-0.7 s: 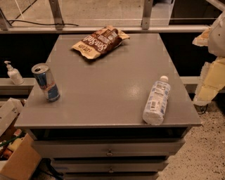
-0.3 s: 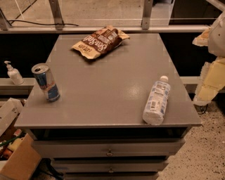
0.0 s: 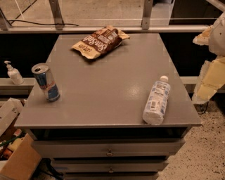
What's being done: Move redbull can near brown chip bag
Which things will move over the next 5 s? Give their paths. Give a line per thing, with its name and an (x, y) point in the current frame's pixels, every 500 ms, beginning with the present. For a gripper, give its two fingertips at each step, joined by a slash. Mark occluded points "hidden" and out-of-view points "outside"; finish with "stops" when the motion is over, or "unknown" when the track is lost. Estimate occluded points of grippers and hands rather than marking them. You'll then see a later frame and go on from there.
Red Bull can: (46, 83) (46, 83) (46, 83) (46, 83) (46, 83) (46, 83) (46, 83) (46, 83) (46, 83) (48, 82) (54, 78)
robot gripper: (197, 101)/(194, 41) (174, 89)/(179, 37) (151, 85)/(157, 39) (127, 86)/(132, 43) (114, 89)/(118, 47) (105, 93)/(109, 50) (94, 96)/(98, 53) (73, 103)/(78, 60) (57, 104)/(65, 63) (49, 100)/(59, 63) (53, 91)/(61, 64)

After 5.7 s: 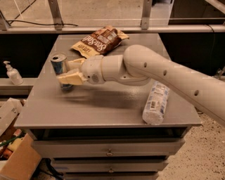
Red Bull can: (63, 72) (89, 57) (97, 53) (101, 52) (107, 47) (113, 40) (115, 37) (117, 39) (119, 40) (120, 41) (121, 41)
robot gripper: (58, 78)/(65, 64) (84, 64)/(92, 50) (92, 60)/(101, 46) (96, 58)/(104, 45) (101, 52)/(110, 41) (107, 45)/(115, 35) (109, 41)/(118, 32) (111, 43)/(120, 34) (111, 47)/(124, 35) (109, 51)/(130, 34) (107, 55)/(136, 34)

